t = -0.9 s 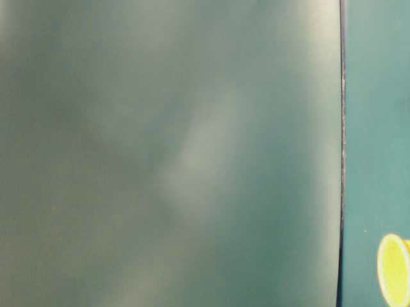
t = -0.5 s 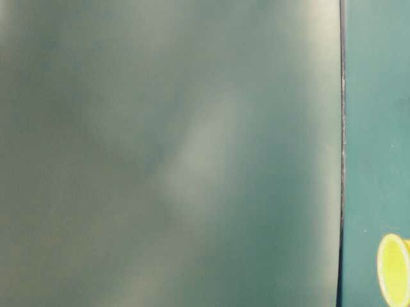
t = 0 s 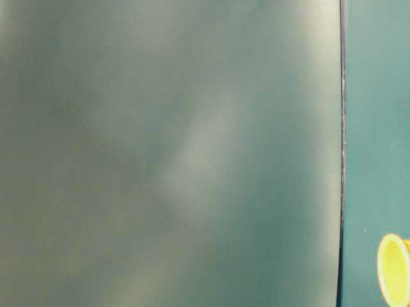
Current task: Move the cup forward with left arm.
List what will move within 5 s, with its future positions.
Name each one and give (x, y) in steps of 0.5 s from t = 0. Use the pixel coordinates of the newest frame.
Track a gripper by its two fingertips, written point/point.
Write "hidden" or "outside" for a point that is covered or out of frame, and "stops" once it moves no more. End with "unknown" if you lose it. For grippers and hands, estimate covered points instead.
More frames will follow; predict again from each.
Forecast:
yellow cup: (397, 270) (397, 270) (397, 270) (397, 270) (397, 267) (397, 261) (400, 263) (404, 275) hidden hidden hidden
robot gripper: outside outside outside outside (398, 283)/(409, 303) (398, 266)/(409, 294) (403, 263)/(409, 299) (408, 278)/(409, 305) outside outside outside

